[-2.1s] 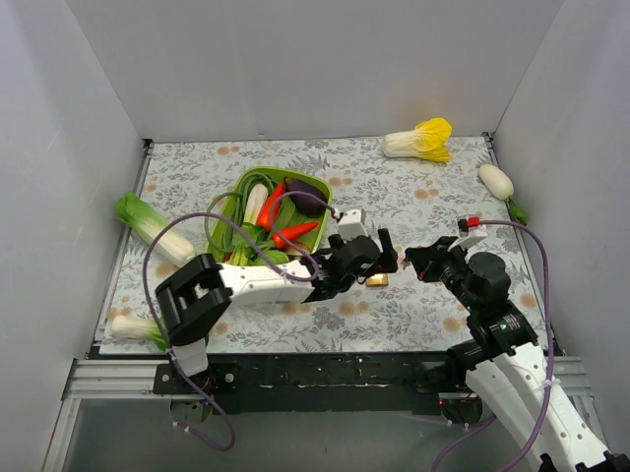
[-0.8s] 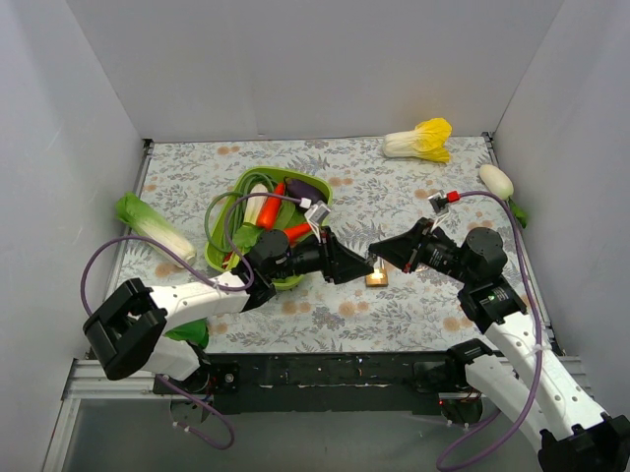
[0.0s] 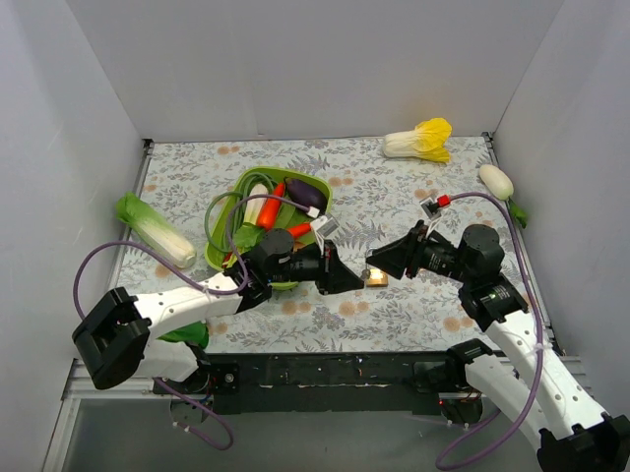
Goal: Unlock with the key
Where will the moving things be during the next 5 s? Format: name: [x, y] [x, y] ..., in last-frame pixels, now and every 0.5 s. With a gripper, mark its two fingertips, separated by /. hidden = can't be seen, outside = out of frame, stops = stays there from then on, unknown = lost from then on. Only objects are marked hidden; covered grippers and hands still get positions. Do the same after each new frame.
silver keys on a ring: [365, 272] [353, 307] [344, 322] [341, 324] [342, 324] [341, 324] [341, 324] [343, 328] stops
robot's left gripper: [364, 284]/[364, 285] [346, 318]/[347, 319] [339, 325]/[340, 326] [339, 325]/[339, 327] [339, 325]/[339, 326] [337, 328]/[337, 329] [337, 329]/[337, 330] [336, 329]/[337, 330] [335, 331]/[335, 332] [334, 332]/[334, 333] [336, 312]/[342, 331]
robot's right gripper: [366, 258]/[372, 252] [358, 295]/[359, 286] [345, 320]/[345, 314] [341, 318]/[341, 318] [344, 327]/[344, 318] [344, 324]/[344, 312] [341, 324]/[341, 316] [341, 324]/[341, 321] stops

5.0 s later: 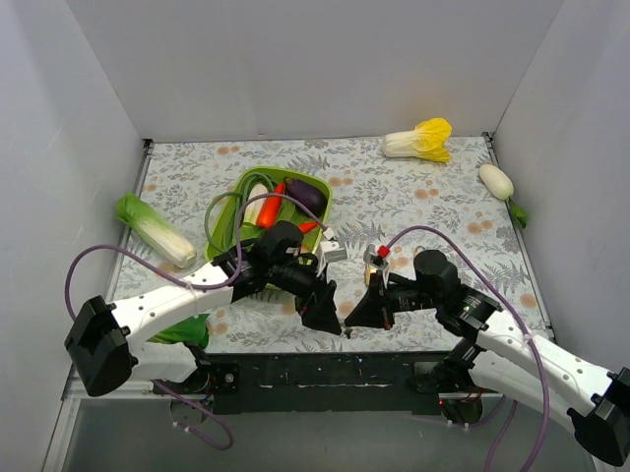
silver keys on a ring: [346, 331] [345, 309] [343, 294] [343, 289] [343, 287] [344, 301] [345, 314] [343, 319] [348, 311] [375, 276] [419, 247]
robot's left gripper: [336, 311]/[342, 332] [337, 290]/[346, 303] [336, 275]/[343, 282] [339, 275]/[342, 277] [342, 277]/[343, 278] [342, 293]/[343, 294] [343, 308]/[343, 309] [343, 311]/[344, 312] [343, 300]/[347, 318] [331, 269]/[357, 271] [359, 280]/[393, 284]
robot's right gripper: [344, 322]/[344, 322] [344, 301]/[344, 301] [343, 284]/[343, 284] [343, 279]/[343, 279] [344, 277]/[344, 277] [343, 295]/[345, 285] [341, 322]/[339, 312] [340, 319]/[339, 315] [339, 312]/[339, 312] [380, 267]/[380, 267] [419, 245]/[419, 245]

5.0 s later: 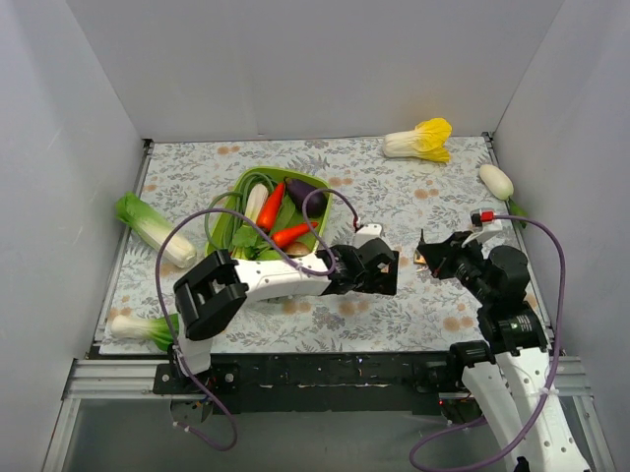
large brass padlock: hidden hidden hidden [376, 271] [375, 269] [366, 263] [363, 254] stops
silver keys on a ring: [421, 245] [423, 246] [424, 246] [422, 248] [419, 252] [409, 264] [395, 283] [383, 289] [376, 288] [374, 284] [373, 283]
robot's left gripper: [358, 281]/[392, 285] [363, 275]/[397, 285] [358, 276]/[388, 284] [361, 273]/[386, 278] [362, 273]/[383, 277] [357, 266]/[376, 264] [356, 259]/[373, 251] [360, 261]/[377, 252] stops
robot's right gripper: [420, 245]/[420, 245] [421, 246]/[421, 246] [422, 245]/[422, 245] [420, 245]/[420, 245] [418, 247]/[418, 247] [417, 254]/[417, 254] [394, 289]/[394, 289] [379, 292]/[379, 292] [376, 289]/[376, 289] [374, 284]/[374, 284] [373, 283]/[373, 283]

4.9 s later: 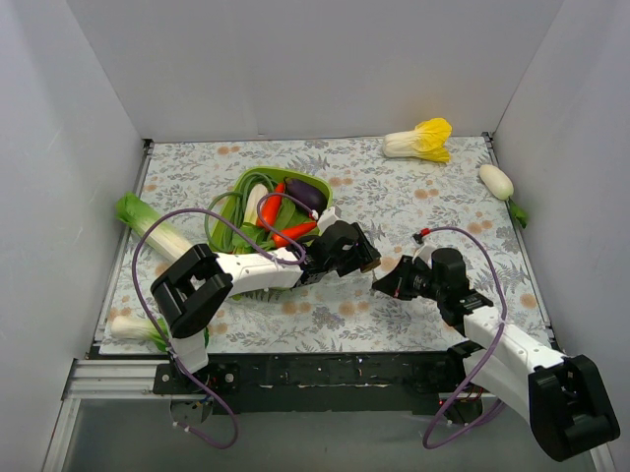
large brass padlock: [364, 256] [364, 255] [366, 249] [367, 245] [368, 244] [369, 243] [370, 244] [372, 248] [373, 248] [374, 246] [377, 240]
silver keys on a ring: [373, 283] [372, 282] [372, 278] [371, 275] [371, 275] [372, 274] [374, 275] [375, 276] [376, 276] [376, 275] [378, 270]
robot's left gripper: [361, 262]/[378, 254] [361, 262]/[378, 253] [361, 258]/[377, 250] [360, 254]/[377, 247] [361, 255]/[378, 249] [362, 254]/[380, 249] [363, 254]/[381, 249] [366, 260]/[385, 257] [368, 260]/[387, 256] [370, 257]/[388, 256] [372, 251]/[389, 253]
robot's right gripper: [373, 284]/[373, 284] [373, 282]/[373, 282] [372, 277]/[372, 277] [371, 273]/[371, 273] [372, 274]/[372, 274] [373, 272]/[373, 272] [375, 272]/[375, 272] [376, 272]/[376, 272] [378, 271]/[378, 271] [378, 270]/[378, 270] [377, 266]/[377, 266]

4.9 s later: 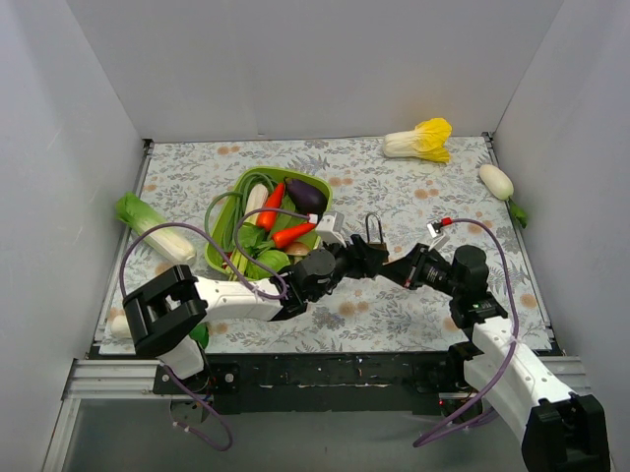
large brass padlock: [376, 241] [384, 233] [386, 230] [384, 238] [368, 259] [357, 278] [354, 292] [355, 292] [354, 293] [353, 287] [352, 287]
silver keys on a ring: [378, 270] [381, 268] [383, 265] [383, 273] [360, 290] [341, 305] [334, 318] [332, 320] [332, 319] [326, 308] [328, 306]
robot's left gripper: [372, 252]/[388, 254] [378, 246]/[394, 252] [380, 245]/[396, 250] [377, 252]/[394, 253] [354, 278]/[368, 282] [348, 287]/[354, 295] [347, 299]/[349, 306] [346, 300]/[347, 307] [344, 298]/[346, 306] [335, 288]/[343, 296] [331, 285]/[345, 293]
robot's right gripper: [377, 266]/[377, 266] [377, 264]/[377, 264] [379, 263]/[379, 263] [384, 266]/[390, 264] [391, 247]/[403, 238] [379, 256]/[385, 240] [375, 269]/[375, 250] [372, 284]/[369, 266] [370, 278]/[369, 270] [366, 269]/[366, 269] [366, 268]/[366, 268]

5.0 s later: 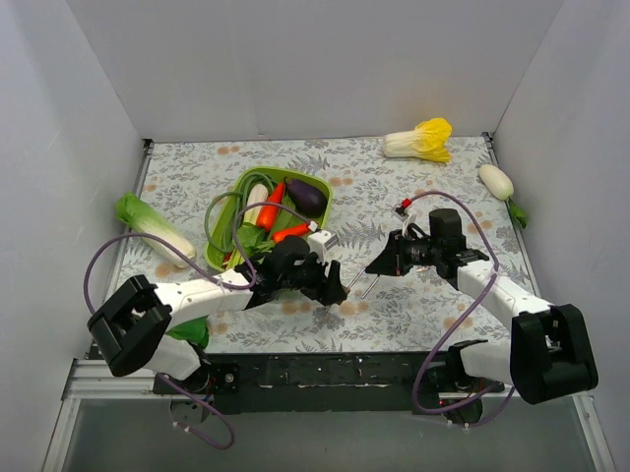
large brass padlock: [352, 287] [345, 277] [347, 268] [354, 251] [365, 235] stops
silver keys on a ring: [328, 306] [328, 301] [330, 297] [338, 281] [345, 261] [348, 256] stops
robot's left gripper: [331, 285]/[345, 293] [327, 277]/[344, 283] [327, 273]/[345, 277] [334, 255]/[353, 258] [342, 237]/[360, 241] [346, 232]/[367, 240] [357, 223]/[386, 238] [326, 190]/[357, 202] [327, 206]/[354, 216] [329, 206]/[356, 216] [332, 211]/[358, 220]
robot's right gripper: [366, 268]/[366, 268] [370, 262]/[377, 261] [383, 248]/[395, 247] [395, 241]/[410, 240] [405, 241]/[422, 240] [408, 244]/[425, 243] [416, 241]/[438, 239] [421, 242]/[444, 242] [417, 274]/[436, 277] [423, 267]/[440, 269] [425, 263]/[436, 263]

